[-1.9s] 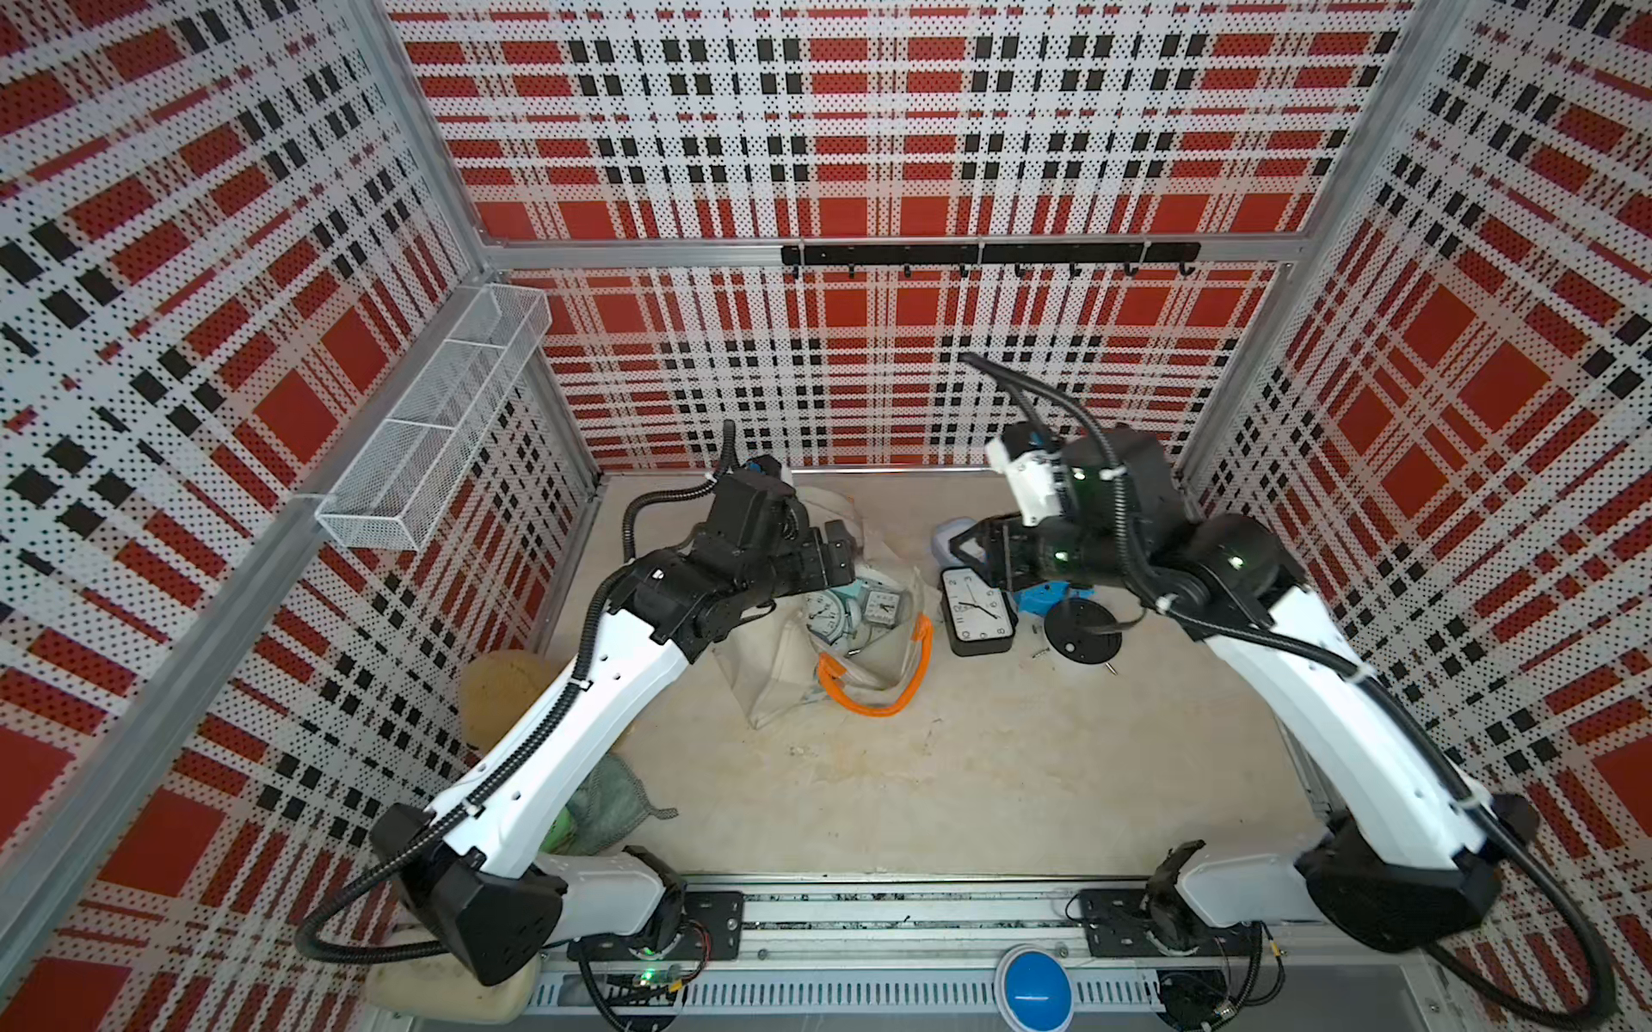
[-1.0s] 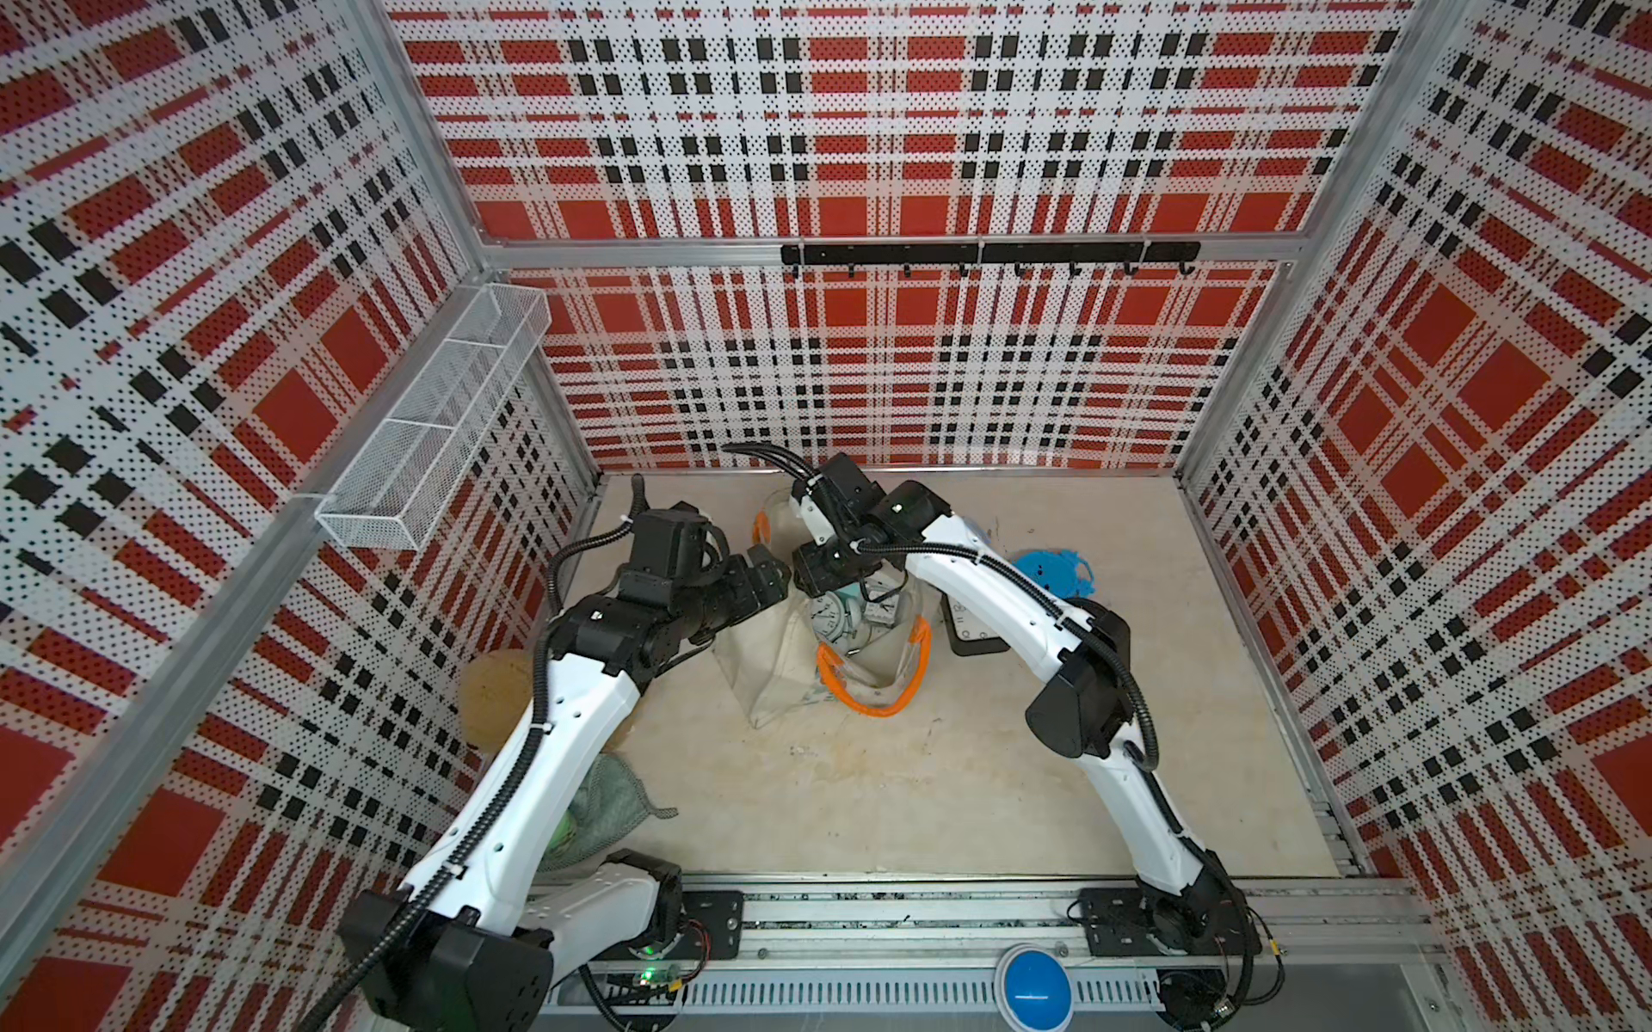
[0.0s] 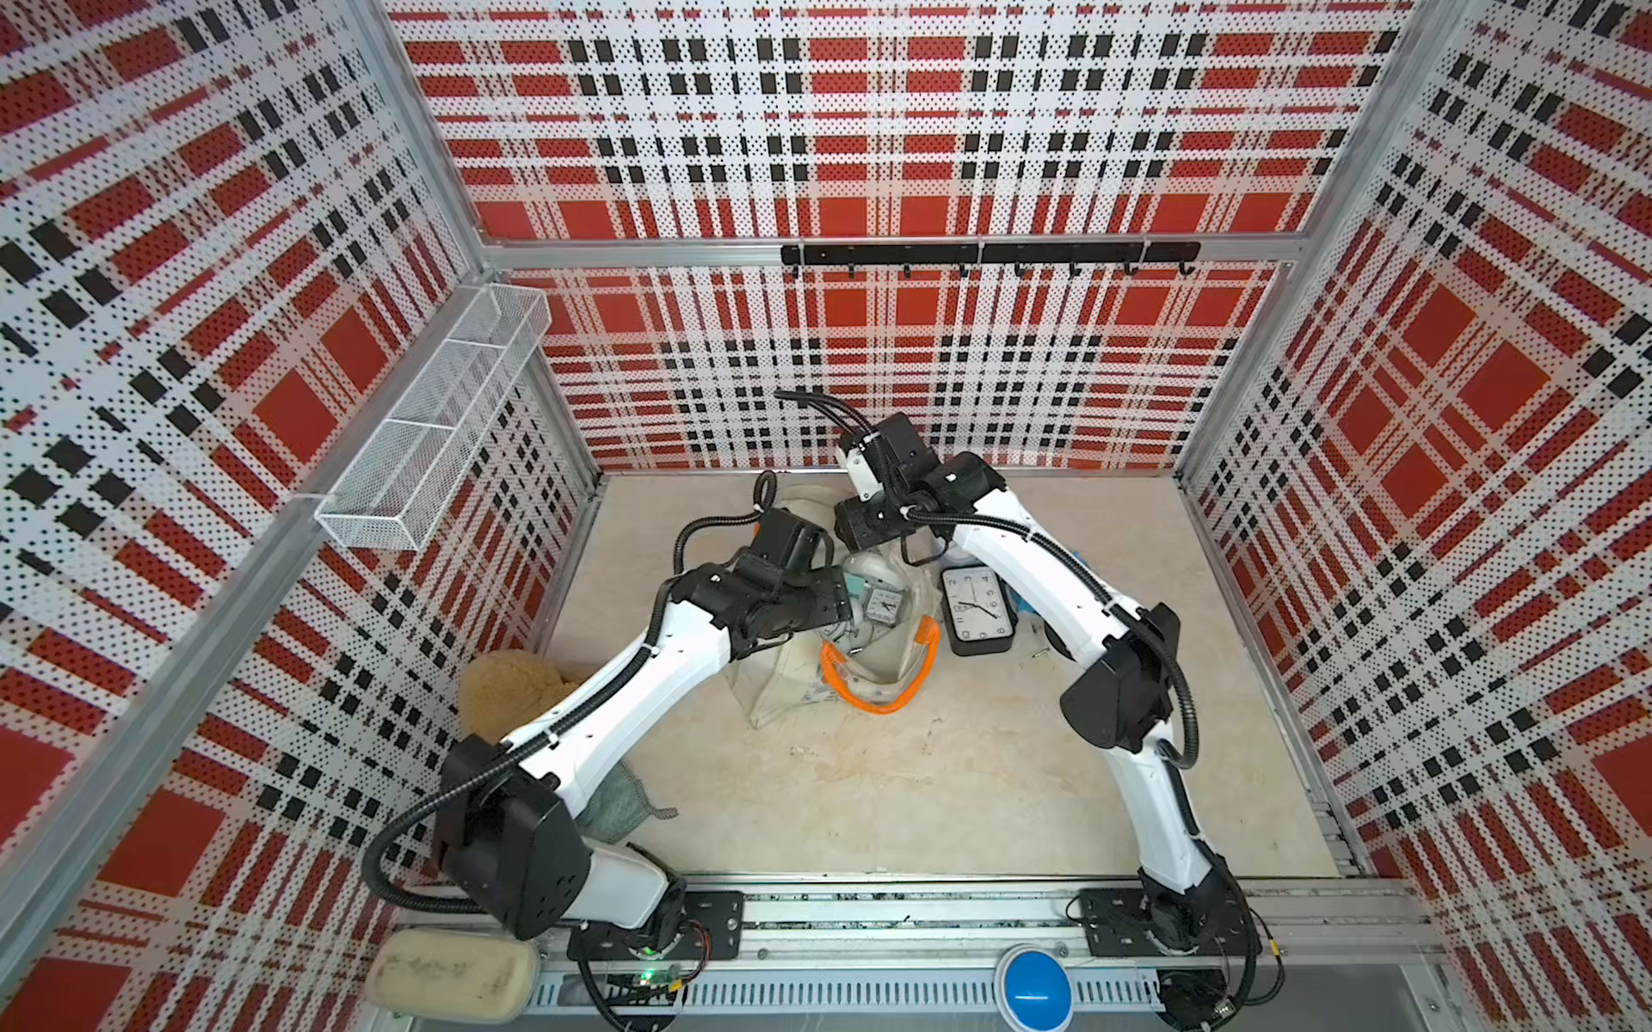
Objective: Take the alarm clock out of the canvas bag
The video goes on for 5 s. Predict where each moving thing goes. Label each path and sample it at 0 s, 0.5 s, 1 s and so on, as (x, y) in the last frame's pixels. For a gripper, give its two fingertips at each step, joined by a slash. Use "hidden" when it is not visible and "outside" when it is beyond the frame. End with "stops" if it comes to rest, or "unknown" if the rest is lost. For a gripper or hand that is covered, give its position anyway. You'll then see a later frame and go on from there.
white round alarm clock: hidden hidden hidden hidden hidden hidden hidden (826, 604) (839, 620) (856, 643) (862, 652)
round silver alarm clock: (844, 614) (839, 614) (836, 614) (835, 612) (834, 611) (834, 611) (832, 611) hidden hidden (805, 611) (805, 611)
robot's left gripper: (797, 608)/(846, 596) (794, 622)/(813, 618) (796, 630)/(815, 625) (798, 635)/(818, 630) (800, 636)/(819, 631) (801, 634)/(822, 628) (800, 633)/(821, 628) (753, 635)/(771, 627) (732, 638)/(746, 632) (764, 682)/(773, 679) (767, 687)/(776, 683)
robot's right gripper: (836, 531)/(868, 520) (836, 565)/(867, 544) (847, 572)/(884, 544) (855, 570)/(894, 546) (857, 566)/(885, 550) (868, 561)/(892, 548) (871, 560)/(893, 548) (840, 527)/(861, 517) (818, 526)/(843, 515) (814, 620)/(860, 600) (826, 636)/(882, 611)

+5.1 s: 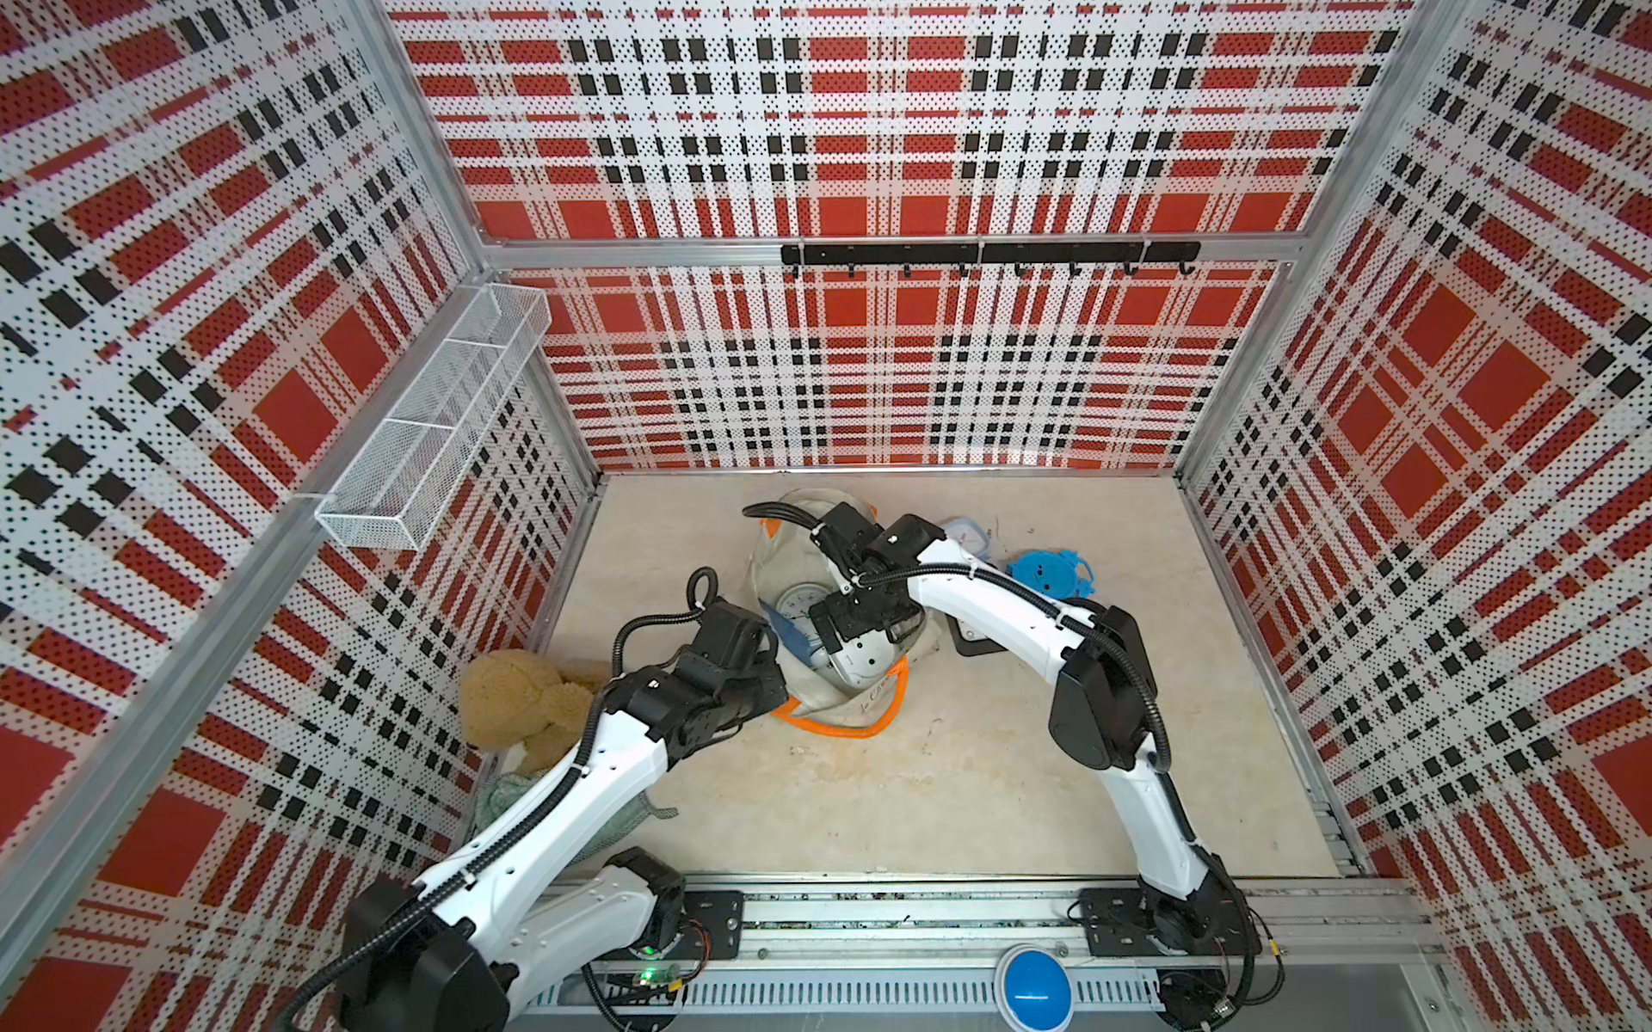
white round alarm clock: (862, 653) (858, 653) (857, 649) (857, 648) (860, 642) (860, 596) (939, 537) (925, 540) (913, 544) stops
robot's left gripper: (767, 686)/(776, 683) (765, 685)/(774, 681) (764, 686)/(774, 681) (763, 686)/(773, 681) (759, 684)/(770, 679) (740, 663)/(766, 655) (717, 610)/(772, 604) (738, 592)/(793, 590) (754, 581)/(808, 580) (767, 578)/(821, 577) (790, 574)/(844, 576)
robot's right gripper: (826, 641)/(881, 616) (829, 667)/(883, 641) (842, 660)/(879, 644) (848, 656)/(871, 646) (838, 646)/(862, 637) (822, 578)/(845, 574) (917, 509)/(933, 522) (915, 508)/(929, 524) (894, 514)/(910, 527) (896, 526)/(912, 537) (892, 520)/(922, 538)

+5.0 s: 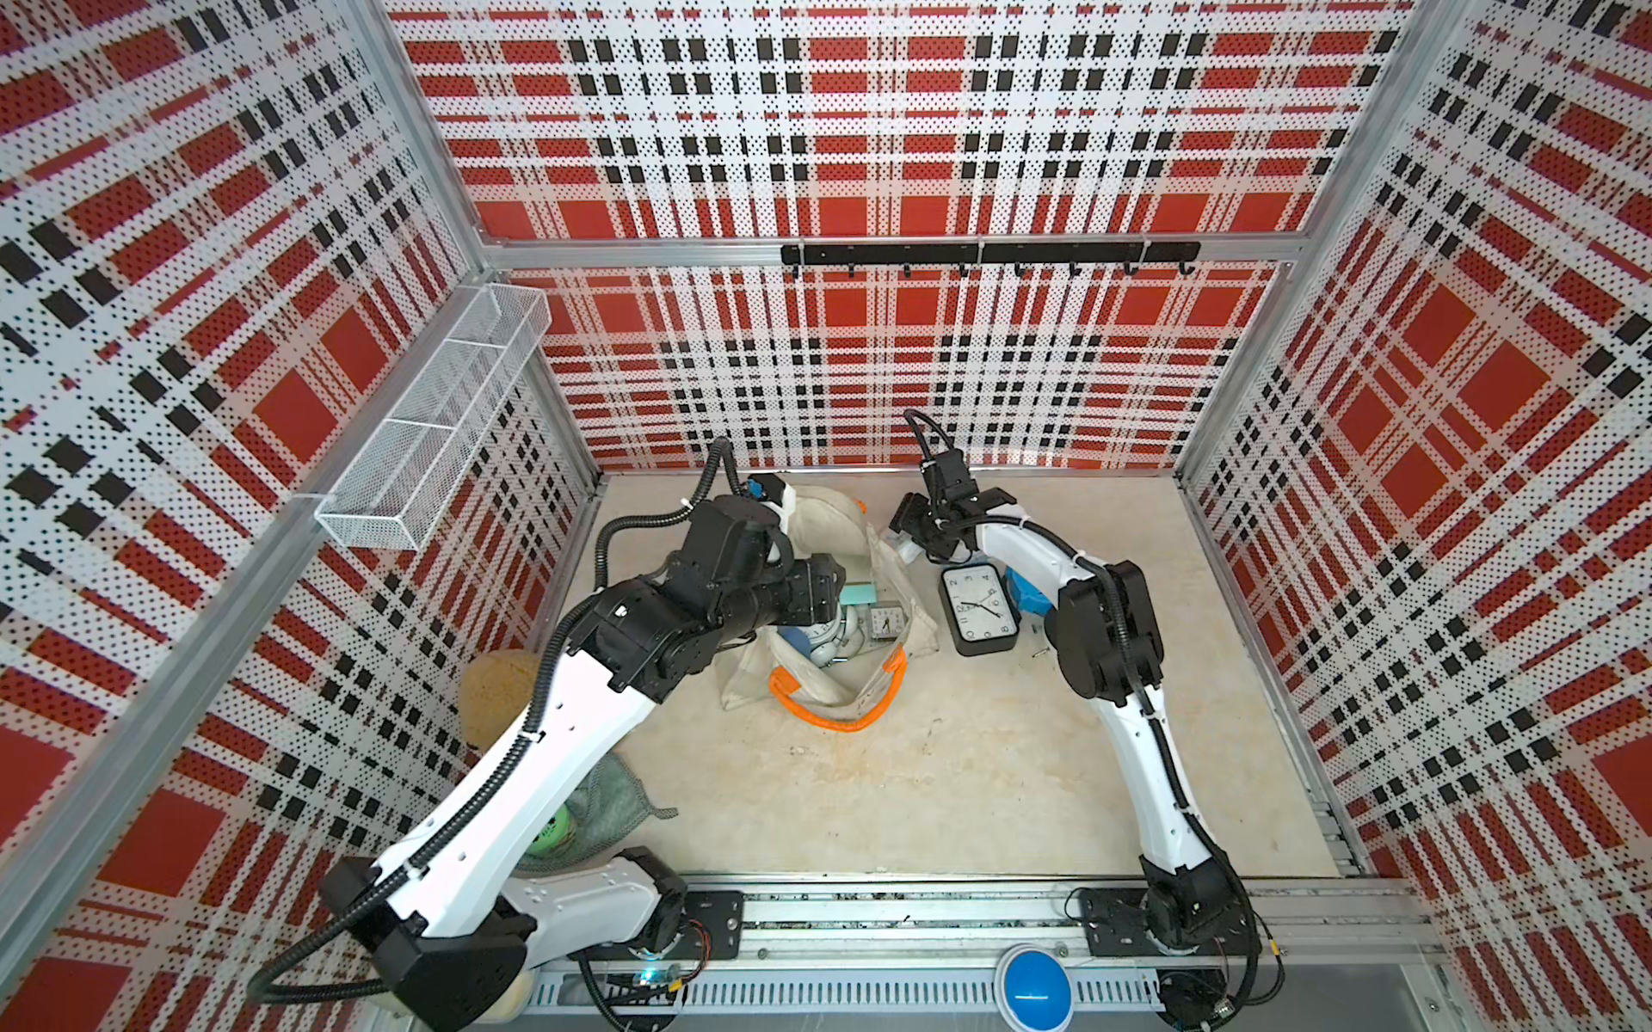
robot's left gripper: (790, 574)/(845, 575) (785, 571)/(848, 572) (744, 549)/(818, 545) (727, 587)/(783, 559) (727, 619)/(779, 587) (717, 616)/(772, 581) (750, 621)/(807, 591) (802, 647)/(858, 621) (784, 688)/(827, 660) (770, 712)/(810, 683) (765, 711)/(804, 682)
robot's right gripper: (893, 521)/(923, 539) (905, 514)/(940, 536) (903, 482)/(946, 498) (865, 577)/(913, 569) (898, 612)/(911, 608) (874, 619)/(876, 619) (899, 639)/(901, 639) (954, 662)/(967, 662) (901, 589)/(937, 586) (816, 613)/(854, 620) (826, 596)/(862, 624)

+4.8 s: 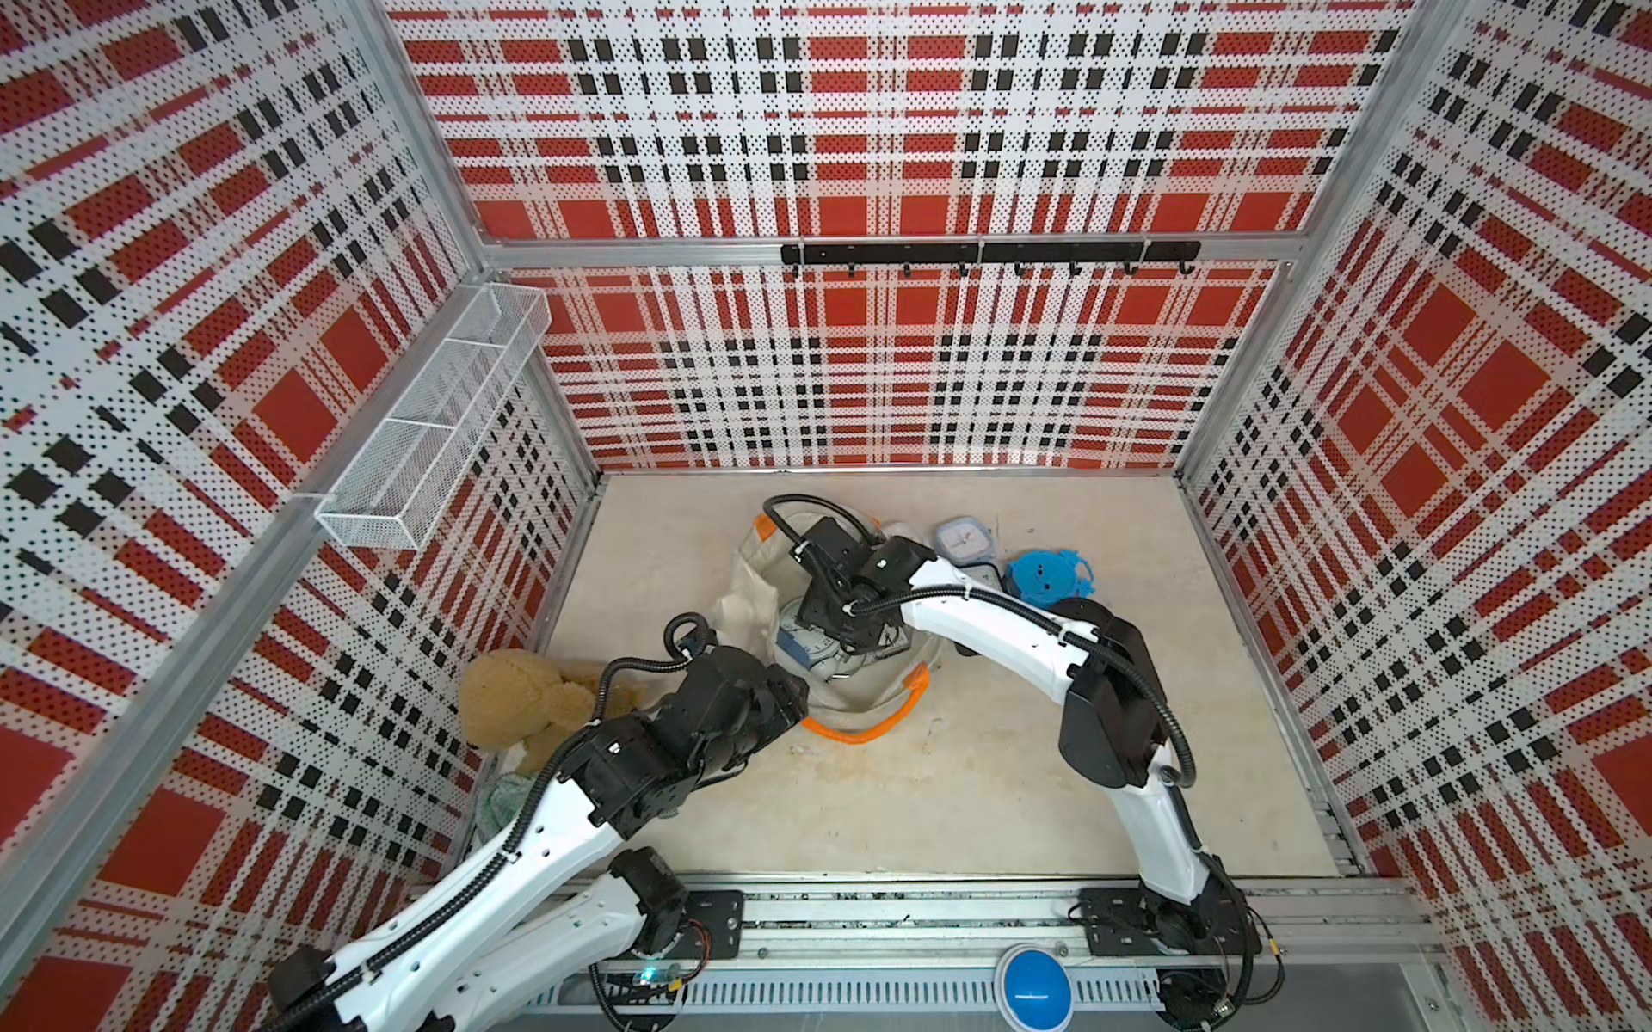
small teal square alarm clock: hidden hidden hidden hidden hidden hidden hidden (989, 648) (1019, 694) (1014, 691) (1014, 679)
robot's left gripper: (767, 714)/(806, 685) (766, 705)/(804, 676) (773, 706)/(812, 680) (772, 705)/(813, 678) (771, 702)/(812, 675) (761, 668)/(805, 644) (731, 607)/(784, 593) (803, 575)/(860, 594) (912, 618)/(966, 662) (938, 623)/(994, 666) (919, 614)/(980, 651)
robot's right gripper: (811, 615)/(851, 633) (833, 588)/(866, 622) (847, 594)/(878, 631) (856, 600)/(871, 619) (858, 602)/(871, 615) (839, 558)/(856, 569) (867, 538)/(887, 547) (986, 625)/(1005, 634) (1018, 682)/(1032, 694) (1006, 662)/(1026, 675) (1015, 647)/(1048, 662)

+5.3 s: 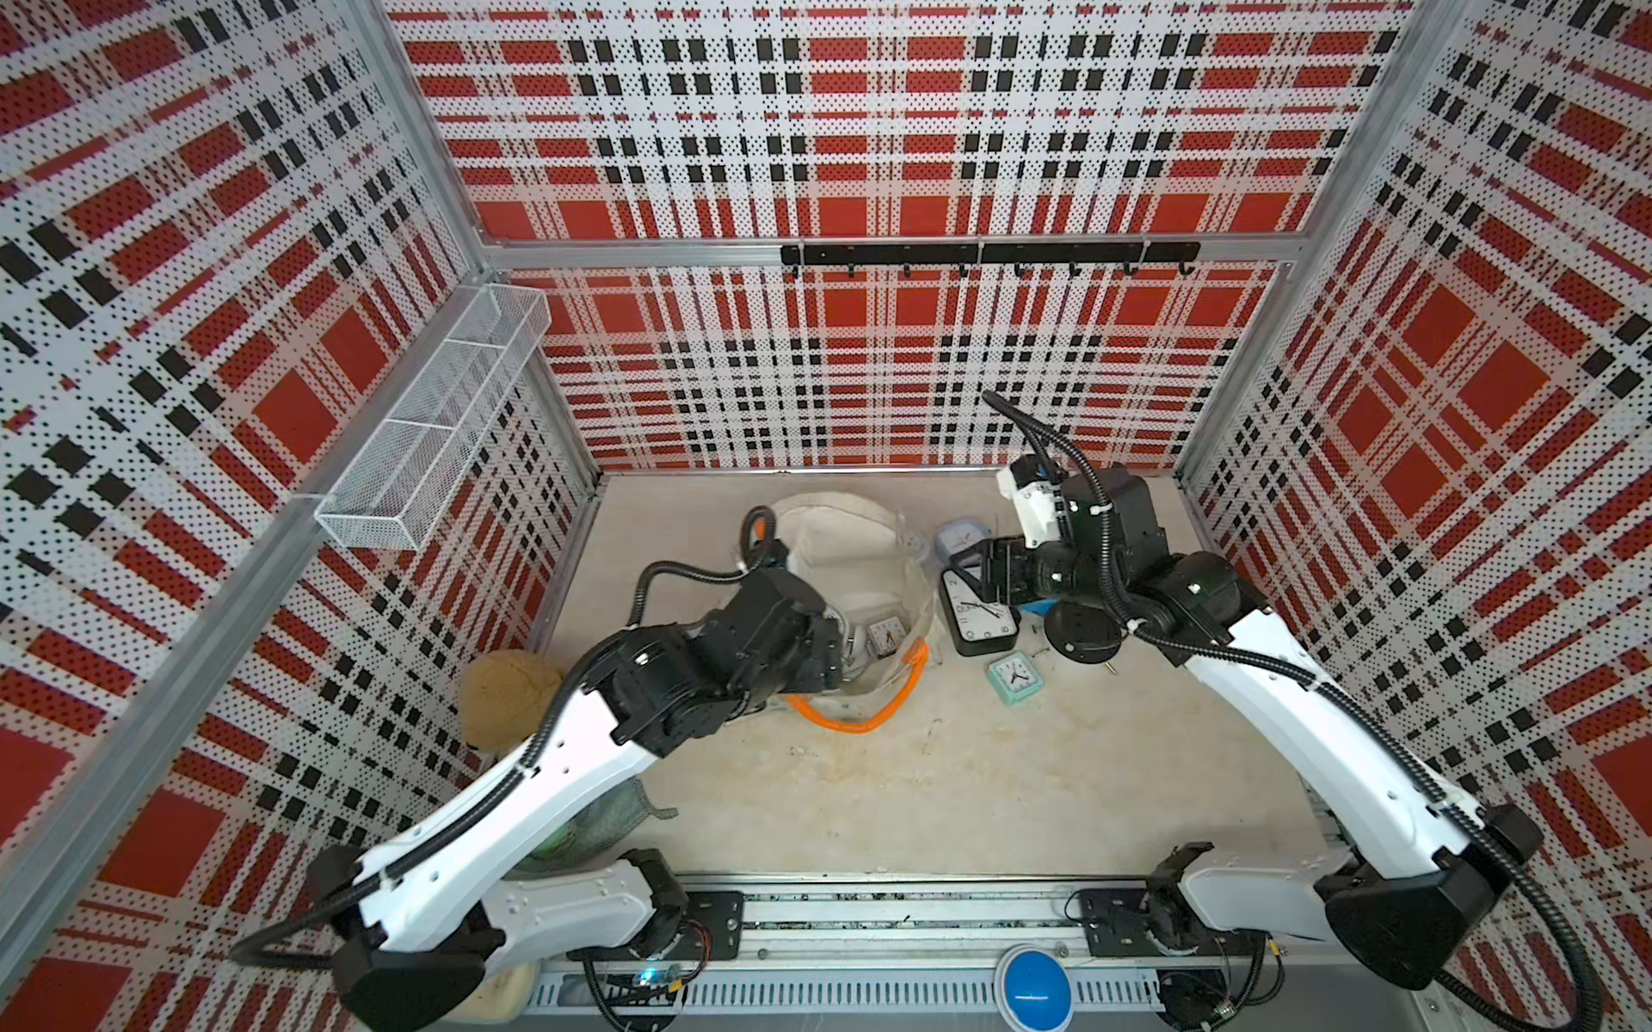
canvas bag with orange handles: (829, 614) (829, 619) (829, 627) (834, 627) (836, 627) (843, 644) (841, 648) (838, 648) (834, 647) (834, 645) (814, 633)
blue rectangular alarm clock: hidden (799, 656) (808, 668) (810, 668) (805, 666) (792, 667) (798, 672) (798, 673) (798, 673) (798, 673) (813, 600)
robot's left gripper: (780, 643)/(841, 641) (715, 648)/(771, 627) (724, 636)/(782, 619) (759, 642)/(816, 636) (766, 652)/(774, 651) (739, 714)/(746, 712) (737, 715)/(744, 713) (733, 717)/(740, 715) (732, 715)/(739, 713) (730, 708)/(737, 705) (695, 674)/(703, 671)
robot's right gripper: (952, 561)/(988, 556) (822, 619)/(856, 614) (811, 703)/(844, 701) (805, 703)/(844, 703) (819, 695)/(860, 700) (792, 652)/(836, 660) (786, 669)/(830, 652) (766, 668)/(799, 641) (766, 674)/(796, 648) (774, 671)/(793, 654) (796, 618)/(817, 599)

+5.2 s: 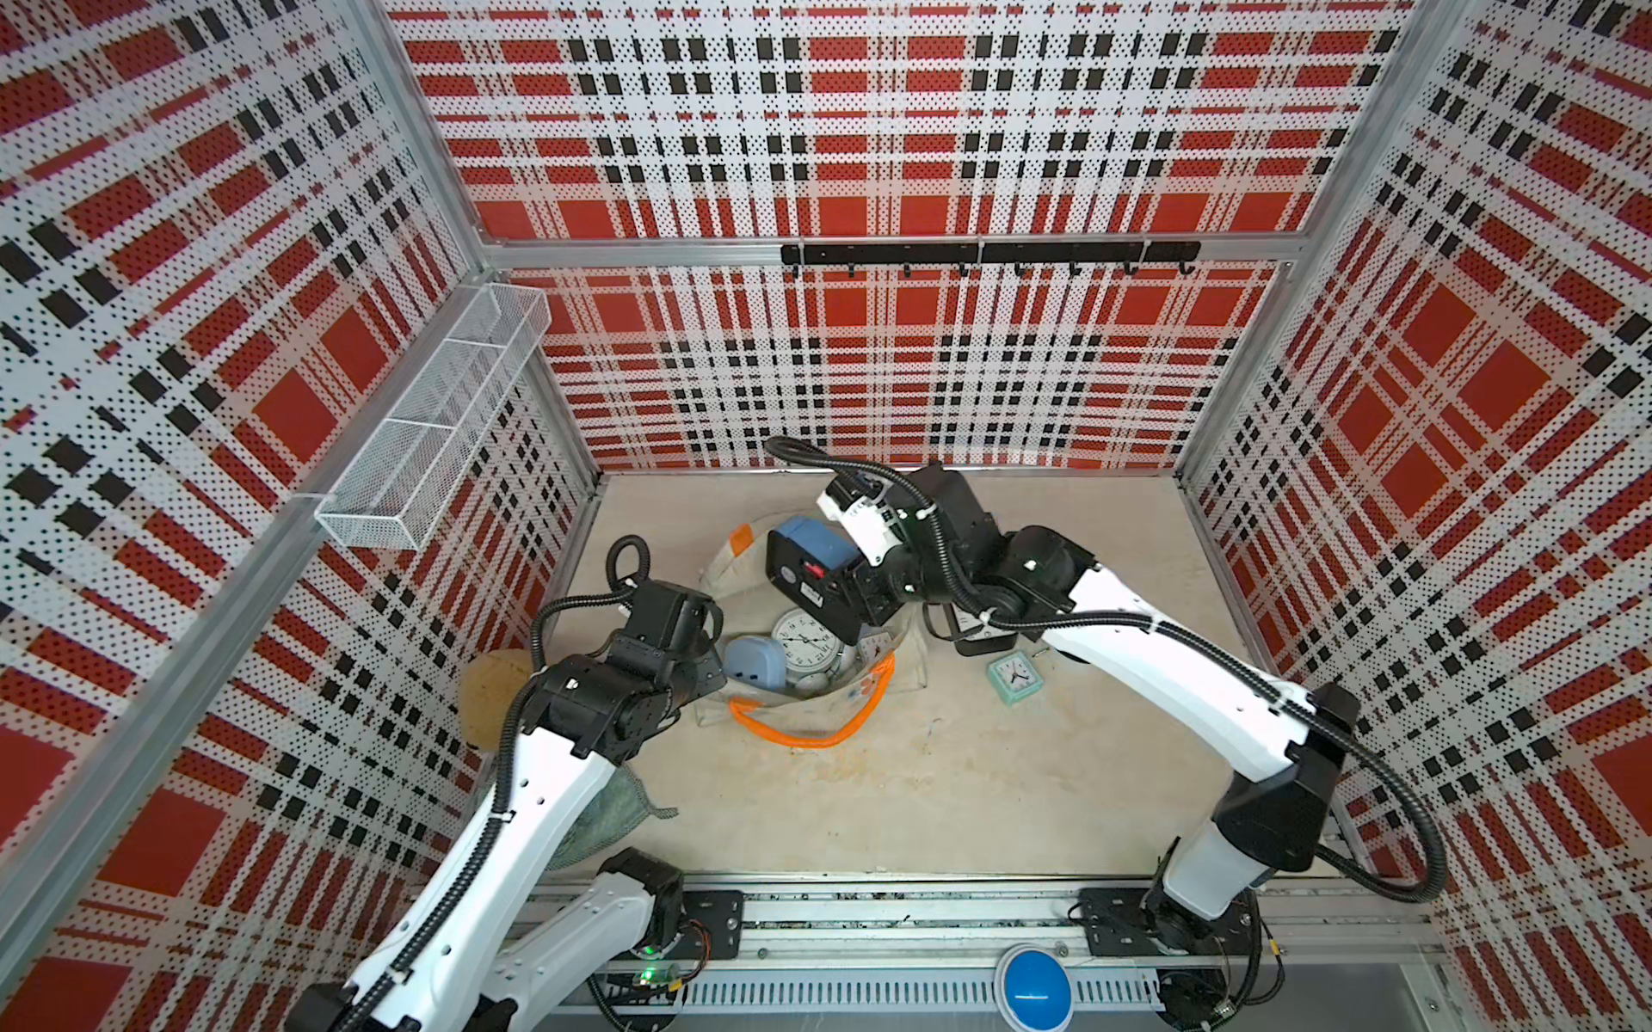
blue rectangular alarm clock: (818, 575) (950, 606) (1002, 698) (991, 696) (976, 709) (964, 723) (959, 734) (958, 737) (965, 720) (971, 724) (977, 729)
robot's left gripper: (686, 666)/(695, 662) (672, 631)/(697, 621) (665, 602)/(694, 591) (663, 603)/(693, 592) (659, 599)/(689, 587) (657, 595)/(687, 583) (657, 596)/(686, 583) (666, 586)/(696, 575) (786, 656)/(819, 649) (775, 723)/(804, 708) (776, 699)/(809, 678)
robot's right gripper: (820, 587)/(842, 568) (951, 617)/(976, 601) (992, 705)/(1016, 689) (985, 700)/(1005, 679) (975, 717)/(999, 687) (967, 736)/(992, 706) (958, 762)/(994, 722) (961, 752)/(1001, 713) (876, 602)/(931, 570) (874, 639)/(890, 632) (904, 685)/(906, 684)

